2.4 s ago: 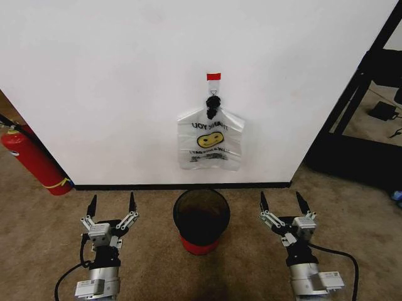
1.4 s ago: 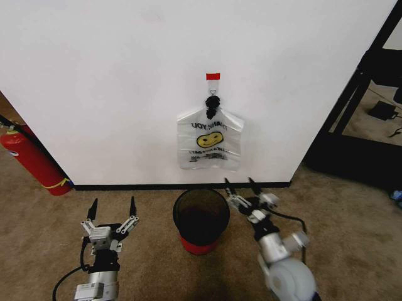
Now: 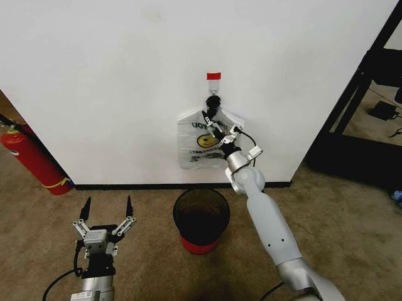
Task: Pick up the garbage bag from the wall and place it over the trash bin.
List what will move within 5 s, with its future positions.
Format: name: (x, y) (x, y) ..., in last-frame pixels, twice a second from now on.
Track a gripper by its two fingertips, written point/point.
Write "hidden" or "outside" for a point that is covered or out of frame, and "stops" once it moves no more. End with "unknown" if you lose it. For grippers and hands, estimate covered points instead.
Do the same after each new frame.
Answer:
clear plastic bag with smiley print: (210, 138) (210, 138) (210, 138) (210, 138) (210, 138) (210, 139) (212, 144) (214, 152) (216, 158) (215, 159) (213, 160)
robot's left gripper: (90, 199)/(126, 197) (89, 198)/(125, 196) (89, 198)/(126, 196) (89, 198)/(126, 196) (90, 197)/(127, 195) (93, 198)/(130, 196) (98, 197)/(133, 195) (100, 196)/(135, 194) (100, 196)/(134, 193) (103, 192)/(136, 190) (104, 192)/(136, 190)
robot's right gripper: (213, 119)/(205, 112) (210, 117)/(202, 109) (211, 115)/(205, 109) (211, 113)/(209, 111) (211, 113)/(211, 113) (211, 127)/(211, 127) (209, 145)/(209, 145) (211, 170)/(211, 170) (221, 192)/(221, 192) (221, 211)/(221, 211) (216, 224)/(216, 224)

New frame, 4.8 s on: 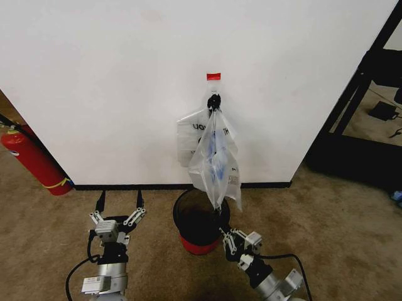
clear plastic bag with smiley print: (215, 161) (211, 160) (213, 158) (214, 156) (216, 155) (219, 154) (219, 154) (220, 154) (220, 154) (222, 154) (224, 154)
robot's left gripper: (105, 192)/(137, 189) (104, 192)/(136, 189) (124, 176)/(155, 177) (176, 157)/(202, 170) (201, 140)/(220, 158) (197, 154)/(210, 167) (202, 161)/(205, 164) (202, 159)/(202, 159) (209, 156)/(215, 164) (201, 145)/(214, 164) (203, 158)/(209, 167)
robot's right gripper: (217, 220)/(217, 220) (216, 226)/(216, 226) (223, 196)/(223, 196) (223, 195)/(223, 195) (232, 193)/(232, 193) (233, 192)/(233, 192) (233, 191)/(233, 191) (236, 189)/(236, 189) (237, 190)/(237, 190) (240, 190)/(240, 190) (241, 188)/(241, 188)

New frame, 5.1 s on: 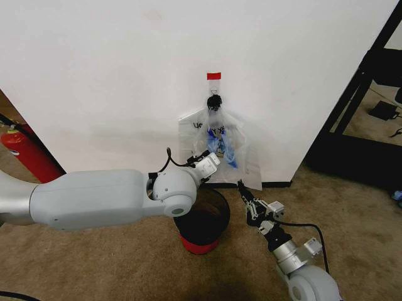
clear plastic bag with smiley print: (224, 154) (221, 154) (215, 154) (209, 154) (206, 154) (205, 154) (204, 154) (211, 156) (220, 159) (227, 165) (217, 176)
robot's left gripper: (203, 159)/(209, 166) (201, 155)/(202, 155) (194, 149)/(194, 149) (197, 160)/(197, 160) (198, 155)/(199, 155) (200, 160)/(200, 160) (201, 161)/(202, 161) (198, 163)/(198, 164) (199, 180)/(200, 180) (204, 176)/(204, 176) (189, 175)/(189, 175)
robot's right gripper: (241, 188)/(241, 188) (244, 188)/(244, 188) (265, 180)/(252, 183) (272, 150)/(249, 160) (243, 146)/(222, 163) (235, 149)/(219, 164) (230, 152)/(224, 160) (232, 155)/(232, 156) (246, 173)/(246, 173) (260, 167)/(260, 167) (248, 166)/(248, 166)

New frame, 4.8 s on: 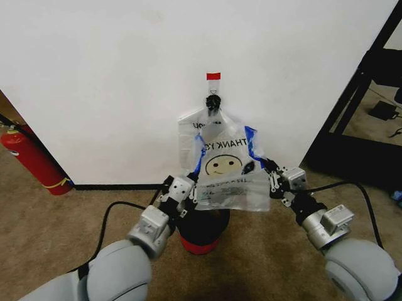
clear plastic bag with smiley print: (231, 169) (209, 185) (212, 190) (214, 190) (208, 199) (207, 202) (209, 206) (212, 215) (211, 220) (210, 223) (209, 226)
robot's left gripper: (195, 171)/(196, 171) (186, 189)/(186, 189) (195, 197)/(195, 197) (188, 200)/(188, 200) (178, 207)/(178, 207) (183, 220)/(183, 220) (182, 225)/(182, 225) (188, 238)/(188, 238) (183, 241)/(183, 241) (179, 239)/(179, 239) (177, 239)/(178, 239)
robot's right gripper: (263, 159)/(263, 159) (229, 178)/(229, 178) (243, 172)/(243, 172) (229, 179)/(229, 179) (219, 198)/(219, 198) (218, 207)/(218, 207) (234, 215)/(234, 215) (233, 233)/(233, 234) (233, 238)/(233, 238) (235, 236)/(235, 236) (231, 234)/(231, 234)

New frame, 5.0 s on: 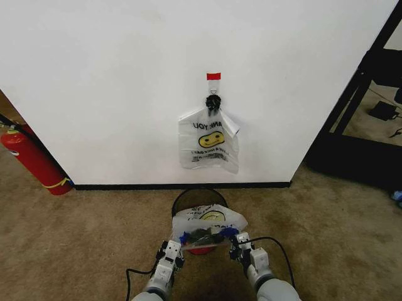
clear plastic bag with smiley print: (209, 226) (209, 226) (211, 226) (211, 222) (210, 219) (210, 219) (210, 219) (211, 219) (212, 220) (212, 222) (210, 216)
robot's left gripper: (177, 239)/(178, 239) (180, 240)/(180, 240) (171, 236)/(184, 242) (161, 227)/(186, 237) (150, 211)/(178, 218) (170, 162)/(190, 168) (186, 168)/(200, 179) (189, 178)/(201, 189) (192, 194)/(197, 201) (191, 201)/(191, 201) (185, 195)/(185, 195)
robot's right gripper: (231, 234)/(231, 234) (231, 231)/(231, 231) (241, 230)/(232, 233) (251, 230)/(229, 238) (266, 222)/(241, 231) (294, 202)/(265, 208) (321, 205)/(290, 207) (319, 205)/(288, 207) (319, 200)/(288, 202) (318, 198)/(287, 200) (315, 201)/(285, 203)

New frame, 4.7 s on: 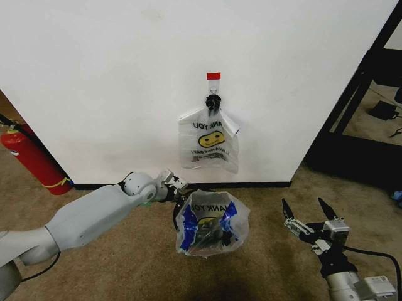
clear plastic bag with smiley print: (212, 223) (209, 212) (200, 207) (191, 202) (190, 204) stops
red and black trash bin: (202, 221) (197, 216) (188, 214) (180, 213) (182, 216) (184, 219) stops
robot's left gripper: (190, 199)/(190, 199) (180, 196)/(180, 196) (162, 202)/(162, 202) (160, 204)/(160, 204) (163, 212)/(163, 212) (162, 220)/(167, 218) (147, 220)/(164, 217) (140, 190)/(163, 188) (128, 178)/(154, 178) (127, 184)/(153, 183) (130, 186)/(156, 186)
robot's right gripper: (318, 199)/(286, 201) (314, 201)/(283, 203) (307, 201)/(277, 203) (300, 204)/(271, 207) (296, 208)/(268, 211) (296, 207)/(268, 211) (295, 205)/(267, 208) (281, 208)/(257, 208) (235, 194)/(218, 191) (220, 209)/(201, 205) (228, 210)/(208, 205)

